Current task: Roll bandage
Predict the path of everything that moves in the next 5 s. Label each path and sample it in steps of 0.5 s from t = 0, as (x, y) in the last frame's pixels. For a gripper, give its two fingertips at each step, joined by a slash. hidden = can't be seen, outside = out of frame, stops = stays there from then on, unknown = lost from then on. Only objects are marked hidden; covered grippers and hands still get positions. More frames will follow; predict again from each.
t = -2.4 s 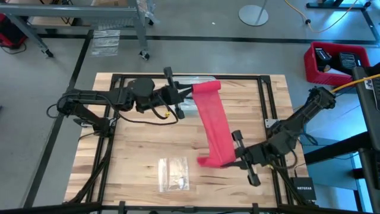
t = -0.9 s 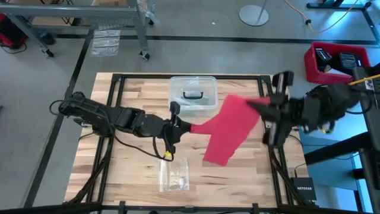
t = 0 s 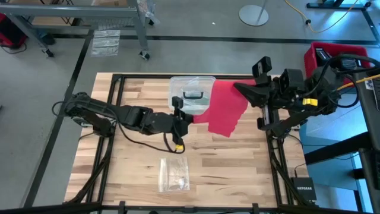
pink bandage: (226, 107) (226, 104) (226, 102) (221, 107) (215, 112) (213, 114) (213, 115) (211, 117) (210, 122) stops
robot's left gripper: (196, 119)/(196, 119) (198, 118)/(198, 118) (200, 125)/(200, 126) (200, 138)/(200, 138) (199, 139)/(199, 139) (199, 135)/(199, 135) (196, 136)/(196, 136) (196, 131)/(196, 132) (198, 132)/(198, 133) (199, 129)/(199, 129) (203, 113)/(203, 113)
robot's right gripper: (236, 80)/(236, 80) (244, 78)/(244, 78) (242, 56)/(242, 56) (215, 50)/(215, 50) (203, 84)/(207, 75) (205, 86)/(210, 75) (209, 97)/(212, 86) (207, 104)/(208, 94) (229, 98)/(234, 88) (239, 107)/(241, 95) (239, 124)/(241, 112)

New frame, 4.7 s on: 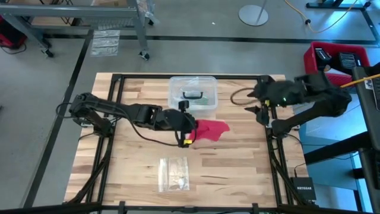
pink bandage: (209, 129) (211, 122) (214, 114) (217, 115) (220, 115) (223, 116) (218, 124) (214, 127) (214, 127) (213, 122) (213, 121)
robot's left gripper: (201, 124)/(201, 124) (203, 109)/(204, 110) (203, 110)/(203, 110) (203, 110)/(203, 111) (203, 123)/(203, 124) (201, 147)/(201, 148) (197, 144)/(197, 144) (194, 137)/(194, 137) (200, 134)/(200, 134) (201, 111)/(201, 112) (203, 112)/(203, 113)
robot's right gripper: (244, 109)/(247, 96) (232, 132)/(234, 120) (221, 132)/(223, 121) (224, 132)/(224, 131) (245, 78)/(245, 77) (243, 69)/(244, 68) (232, 99)/(237, 88) (226, 109)/(230, 100) (226, 113)/(229, 102) (221, 128)/(224, 115) (215, 129)/(218, 116)

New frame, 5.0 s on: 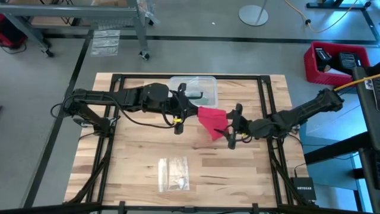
pink bandage: (213, 121) (214, 121) (214, 122) (215, 122) (215, 117) (215, 114) (215, 114) (216, 114) (216, 109) (215, 118) (212, 117)
robot's left gripper: (203, 112)/(203, 113) (203, 113)/(203, 114) (199, 134)/(199, 134) (205, 122)/(205, 122) (206, 103)/(206, 104) (206, 102)/(206, 102) (206, 102)/(206, 102) (207, 101)/(206, 102) (204, 89)/(204, 89) (202, 79)/(202, 79) (202, 81)/(202, 81)
robot's right gripper: (214, 129)/(217, 117) (210, 122)/(211, 116) (223, 96)/(224, 96) (214, 107)/(214, 107) (212, 111)/(212, 109) (213, 115)/(215, 104) (214, 124)/(216, 113) (212, 118)/(213, 116) (215, 135)/(215, 135) (216, 150)/(216, 150) (215, 134)/(216, 127)

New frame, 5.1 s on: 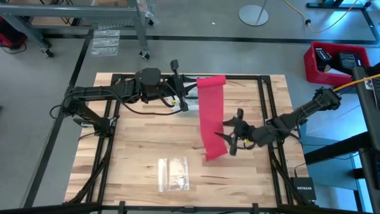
pink bandage: (212, 117) (209, 113) (208, 114) (210, 118) (210, 117) (210, 117) (212, 112) (215, 112) (224, 123) (232, 123) (240, 126)
robot's left gripper: (202, 81)/(202, 82) (202, 83)/(202, 84) (203, 87)/(203, 88) (205, 98)/(205, 98) (205, 94)/(205, 94) (205, 94)/(205, 94) (202, 81)/(203, 82) (200, 72)/(200, 72) (209, 89)/(209, 89) (210, 95)/(210, 95) (210, 100)/(210, 100)
robot's right gripper: (215, 133)/(217, 124) (223, 130)/(227, 119) (218, 118)/(221, 108) (213, 120)/(213, 109) (207, 128)/(205, 117) (204, 124)/(204, 120) (208, 137)/(208, 136) (212, 151)/(212, 151) (220, 145)/(220, 144) (232, 143)/(232, 142) (245, 139)/(245, 139)

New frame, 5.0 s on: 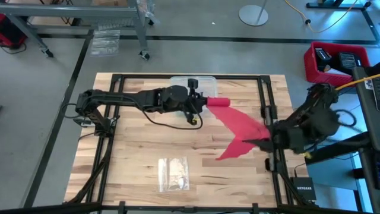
pink bandage: (240, 127) (246, 116) (247, 99) (240, 98) (229, 104) (225, 107) (225, 108) (223, 111) (223, 109) (224, 105) (219, 111)
robot's left gripper: (210, 99)/(210, 99) (213, 119)/(213, 119) (214, 133)/(214, 133) (216, 138)/(216, 139) (218, 139)/(218, 140) (219, 132)/(219, 132) (218, 130)/(218, 131) (213, 139)/(213, 139) (214, 131)/(214, 132) stops
robot's right gripper: (244, 141)/(244, 141) (262, 99)/(262, 99) (266, 54)/(266, 54) (242, 40)/(242, 40) (215, 57)/(216, 57) (202, 83)/(207, 79) (211, 74)/(218, 71) (209, 83)/(217, 79) (220, 81)/(227, 74) (222, 85)/(228, 79) (222, 90)/(226, 85)

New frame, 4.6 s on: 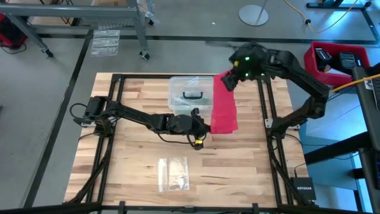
pink bandage: (224, 104) (217, 114) (216, 113) (215, 112) (214, 113) (219, 122) (223, 118) (216, 148) (217, 145) (218, 139) (218, 139)
robot's left gripper: (214, 129)/(214, 130) (213, 130)/(213, 131) (214, 131)/(214, 132) (215, 128)/(215, 128) (215, 129)/(215, 129) (213, 143)/(213, 143) (204, 162)/(204, 162) (204, 165)/(204, 166) (210, 135)/(210, 135) (212, 123)/(212, 123) (212, 125)/(212, 125)
robot's right gripper: (221, 79)/(228, 74) (226, 82)/(232, 76) (240, 95)/(244, 85) (224, 129)/(224, 119) (222, 134)/(221, 126) (228, 107)/(228, 106) (248, 65)/(248, 64) (244, 88)/(250, 78) (241, 113)/(244, 102) (227, 135)/(228, 124) (222, 139)/(223, 128)

